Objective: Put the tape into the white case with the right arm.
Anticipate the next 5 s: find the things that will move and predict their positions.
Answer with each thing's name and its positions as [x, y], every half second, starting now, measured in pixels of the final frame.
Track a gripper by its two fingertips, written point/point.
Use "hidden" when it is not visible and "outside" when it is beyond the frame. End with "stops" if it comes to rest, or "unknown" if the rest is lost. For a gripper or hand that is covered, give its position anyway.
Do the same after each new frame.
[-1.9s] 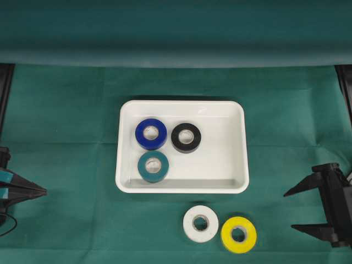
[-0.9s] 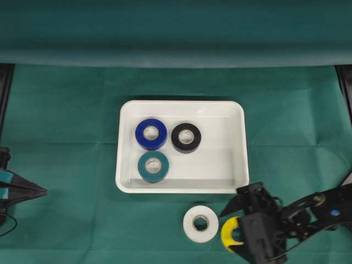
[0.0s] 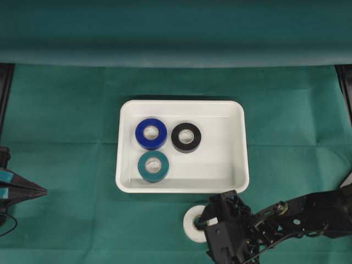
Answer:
white tape roll: [201, 223] [201, 223] [199, 223] [195, 224] [192, 221] [192, 207] [195, 161] [205, 141] [216, 132] stops
right gripper: [197, 223]/[206, 252] [195, 224]/[204, 250] [196, 225]/[202, 246] [193, 228]/[197, 245] [190, 227]/[193, 242] [190, 212]/[193, 228] [190, 164]/[192, 180] [201, 144]/[201, 160] [214, 135]/[211, 150] [225, 132]/[221, 151] [236, 132]/[232, 155]

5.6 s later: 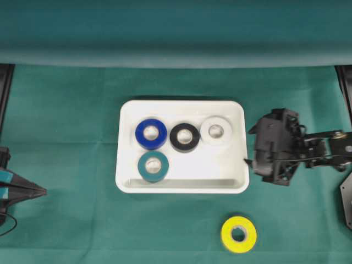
right gripper: [248, 132]/[244, 160] [272, 141]/[267, 169] [270, 178]/[274, 207] [257, 195]/[264, 225] [245, 212]/[255, 242] [225, 229]/[238, 257] [179, 247]/[192, 261] [136, 262]/[149, 263] [118, 263]/[130, 263] stops

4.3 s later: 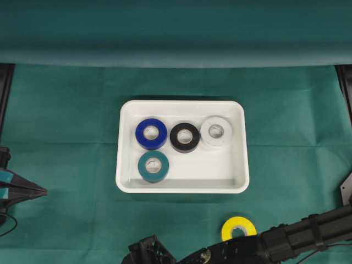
red tape roll: hidden hidden hidden hidden hidden hidden hidden [135, 237] [147, 206] [159, 176] [171, 164]
right gripper: [117, 263]/[129, 263] [118, 263]/[129, 263] [119, 263]/[128, 263] [121, 263]/[126, 263] [120, 263]/[124, 263] [118, 263]/[122, 263] [123, 259]/[125, 263] [132, 240]/[132, 251] [145, 209]/[144, 221] [158, 178]/[155, 191] [171, 165]/[167, 179]

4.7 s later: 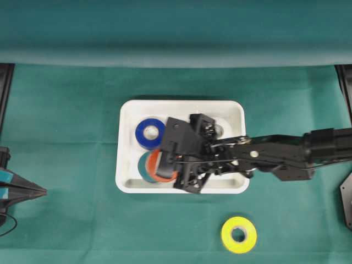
red tape roll: [164, 164] [175, 164] [185, 163] stops
right gripper: [163, 166]/[159, 180] [175, 165]/[171, 178] [187, 162]/[183, 176] [204, 150]/[201, 173] [250, 145]/[246, 173] [272, 159]/[271, 189] [273, 189]/[279, 220] [267, 210]/[276, 241] [248, 226]/[259, 256] [234, 232]/[245, 261] [234, 233]/[243, 258]

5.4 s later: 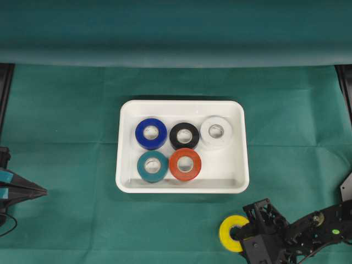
yellow tape roll: [237, 234] [228, 230] [225, 218] [222, 187] [218, 170] [217, 165] stops
right gripper: [234, 236]/[240, 253] [226, 235]/[230, 251] [223, 223]/[227, 239] [220, 189]/[221, 206] [217, 168]/[217, 188] [218, 155]/[216, 182] [240, 154]/[239, 183] [269, 154]/[267, 183] [287, 157]/[285, 187] [287, 177]/[290, 209] [291, 188]/[296, 220]

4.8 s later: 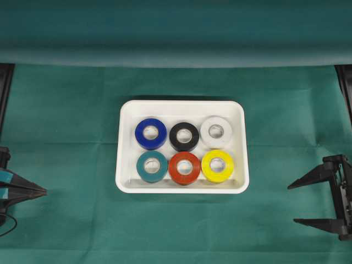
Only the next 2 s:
right gripper: [288, 188]/[293, 220] [293, 187]/[298, 219] [295, 184]/[300, 216] stops

